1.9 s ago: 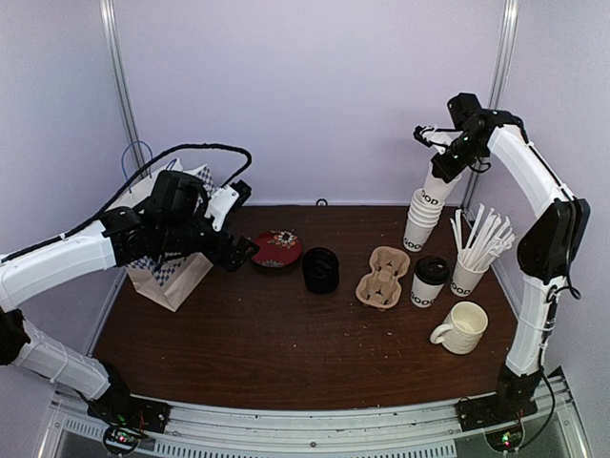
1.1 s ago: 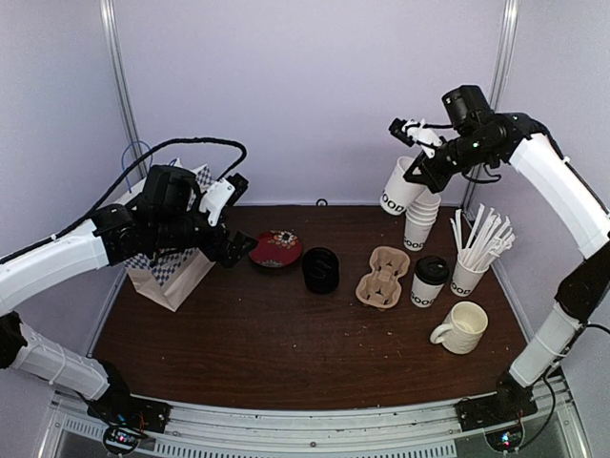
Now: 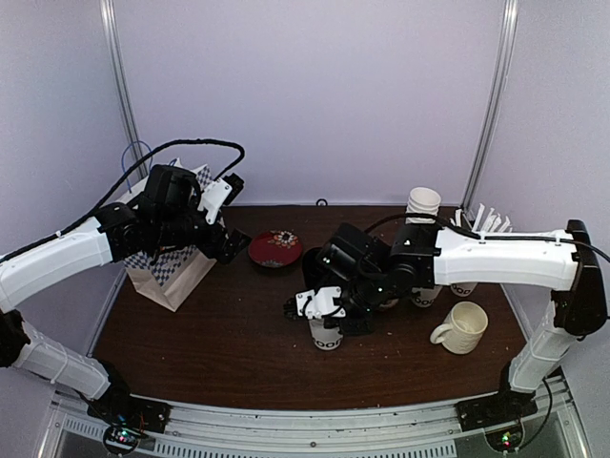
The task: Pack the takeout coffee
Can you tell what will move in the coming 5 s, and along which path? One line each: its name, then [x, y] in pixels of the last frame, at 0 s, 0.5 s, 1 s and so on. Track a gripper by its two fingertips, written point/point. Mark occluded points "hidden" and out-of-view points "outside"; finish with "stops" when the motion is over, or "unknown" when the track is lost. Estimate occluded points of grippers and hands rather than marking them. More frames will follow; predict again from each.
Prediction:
black plastic cup lid: [320, 262] [320, 262] [320, 262] [320, 262] [320, 262] [320, 262] [320, 262] [319, 262] [317, 262] [319, 249] [324, 229]
robot's left gripper: [220, 216]/[249, 240] [222, 218]/[250, 243] [232, 222]/[256, 244] [280, 216]/[294, 235] [294, 241]/[310, 252] [298, 249]/[310, 256] [300, 253]/[306, 257] [300, 252]/[307, 257] [302, 257]/[306, 258] [303, 243]/[306, 244] [318, 231]/[320, 232]
robot's right gripper: [327, 325]/[327, 325] [323, 332]/[323, 332] [330, 343]/[326, 327] [392, 284]/[395, 267] [390, 285]/[395, 270] [389, 288]/[393, 273] [389, 289]/[393, 275] [389, 290]/[393, 276] [388, 291]/[393, 277] [388, 292]/[392, 278] [379, 256]/[387, 236]

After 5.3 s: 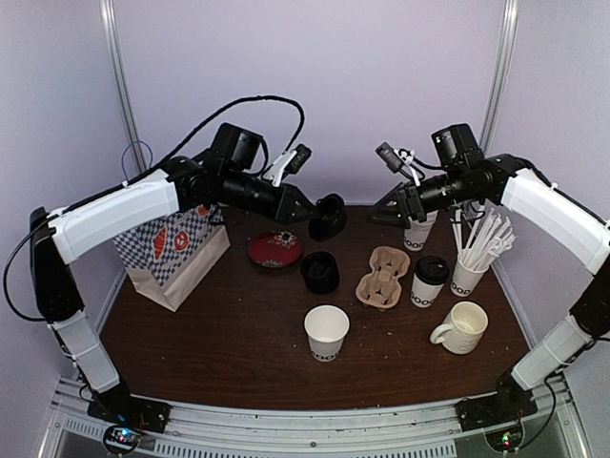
black plastic cup lid: [327, 218] [325, 207] [324, 204] [327, 203] [328, 206] [336, 235] [336, 280] [330, 309] [327, 320] stops
robot's left gripper: [315, 214]/[317, 215] [312, 202]/[314, 203] [314, 199]/[316, 199] [318, 195]/[319, 195] [320, 197]/[324, 199] [289, 211]/[307, 222] [233, 211]/[257, 222] [216, 199]/[242, 209] [214, 198]/[240, 208] [216, 202]/[246, 213] [245, 243]/[268, 246]
robot's right gripper: [366, 219]/[373, 211] [344, 190]/[339, 208] [336, 193]/[328, 215] [338, 191]/[328, 212] [336, 197]/[328, 216] [338, 231]/[341, 235] [339, 302]/[343, 274] [334, 334]/[330, 298] [334, 339]/[329, 301] [335, 339]/[329, 297] [372, 304]/[378, 277]

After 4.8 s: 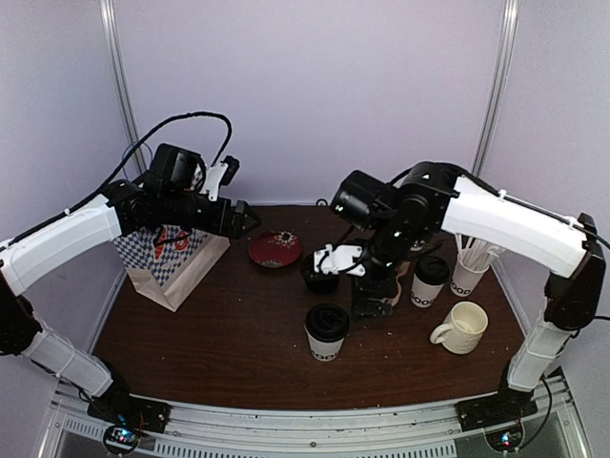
robot's left gripper: [231, 217]/[260, 223] [261, 293]/[282, 294] [285, 308]/[302, 305] [296, 315]/[310, 312] [296, 319]/[310, 316] [292, 321]/[306, 319] [293, 321]/[307, 319] [294, 322]/[308, 320] [296, 320]/[309, 320] [297, 313]/[314, 315] [299, 300]/[315, 302]
robot's right gripper: [355, 319]/[352, 275] [364, 322]/[371, 308] [349, 317]/[356, 308] [348, 319]/[353, 312] [351, 316]/[357, 310] [350, 323]/[356, 318] [347, 324]/[351, 322] [348, 329]/[352, 328] [349, 329]/[353, 330] [353, 311]/[359, 310] [359, 308]/[365, 305]

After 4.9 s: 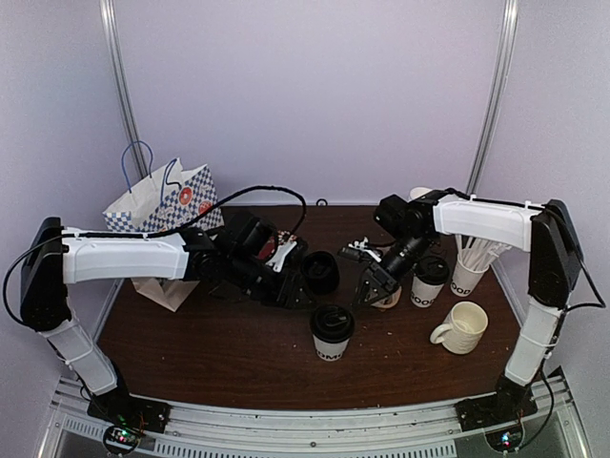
white paper coffee cup: [331, 334] [331, 334] [332, 335] [331, 333] [331, 329] [331, 330] [331, 330] [331, 330] [331, 330] [331, 330] [336, 308]
black plastic cup lid: [332, 323] [332, 323] [333, 324] [332, 322] [332, 316] [332, 318] [332, 318] [332, 318] [332, 318] [332, 318] [339, 293]
robot's left gripper: [299, 303]/[315, 304] [302, 309]/[317, 309] [304, 311]/[318, 311] [303, 312]/[315, 312] [295, 308]/[312, 309] [286, 263]/[309, 269] [224, 210]/[257, 217] [219, 206]/[251, 213] [221, 208]/[253, 215] stops
robot's right gripper: [355, 308]/[361, 305] [363, 325]/[370, 321] [352, 333]/[358, 330] [353, 333]/[362, 332] [355, 314]/[364, 310] [360, 298]/[367, 289] [349, 306]/[346, 273] [336, 324]/[330, 287] [335, 331]/[329, 298] [335, 332]/[329, 301] [339, 311]/[337, 284]

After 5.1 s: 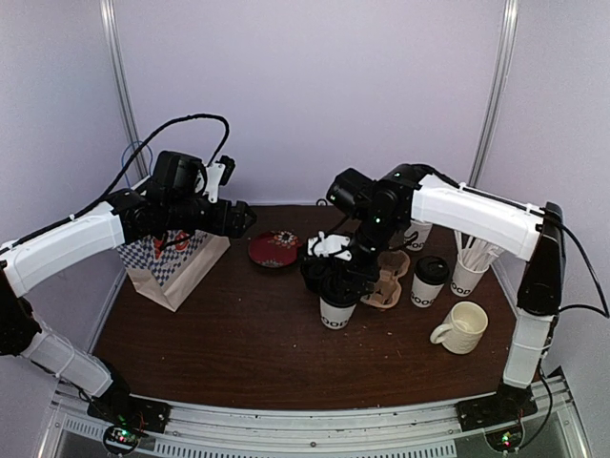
white paper coffee cup: [337, 304] [348, 254] [354, 237] [356, 244] stops
black plastic cup lid: [340, 289] [350, 240] [356, 224] [357, 230] stops
robot's left gripper: [224, 211]/[255, 218] [226, 215]/[257, 223] [227, 216]/[258, 223] [232, 220]/[262, 227] [234, 222]/[263, 230] [229, 207]/[253, 218] [252, 208]/[268, 219] [235, 171]/[258, 183] [96, 159]/[130, 159] [116, 198]/[137, 196] [138, 195]/[138, 195]
robot's right gripper: [342, 299]/[341, 273] [356, 229]/[366, 206] [359, 234]/[371, 216] [356, 242]/[370, 225] [354, 237]/[372, 219] [380, 230]/[395, 210] [394, 288]/[399, 272] [386, 311]/[389, 295] stops

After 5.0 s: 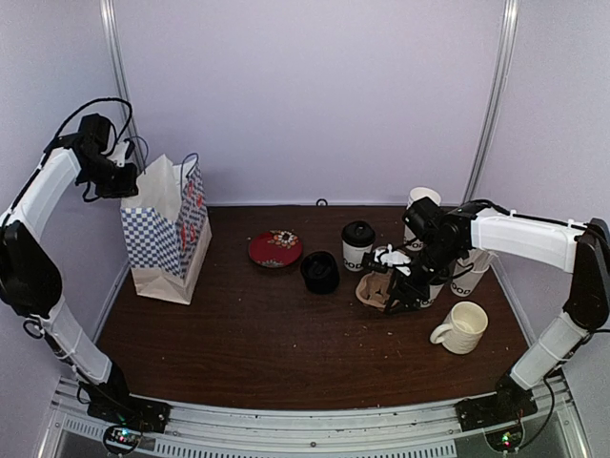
blue checkered paper bag: [167, 229] [175, 225] [214, 253] [218, 273] [217, 278] [212, 281] [210, 285] [210, 285] [209, 285] [215, 282] [221, 276]
brown cardboard cup carrier: [383, 278] [383, 278] [382, 280] [380, 296] [393, 322] [394, 317] [395, 318] [395, 318] [392, 315] [386, 289] [379, 247]
robot's left gripper: [137, 193]/[137, 193] [139, 187]/[139, 187] [161, 217]/[161, 217] [169, 234]/[169, 234] [174, 237]/[174, 237] [174, 240]/[175, 240] [172, 241]/[175, 240] [171, 241]/[175, 240] [171, 239]/[175, 238] [179, 232]/[179, 232] [192, 236]/[192, 236]
robot's right gripper: [386, 313]/[388, 294] [389, 314]/[394, 293] [376, 318]/[381, 295] [387, 352]/[383, 329] [429, 367]/[421, 344] [415, 341]/[413, 319] [389, 317]/[398, 304] [387, 319]/[396, 307] [387, 317]/[394, 309] [381, 300]/[385, 292] [378, 227]/[382, 217]

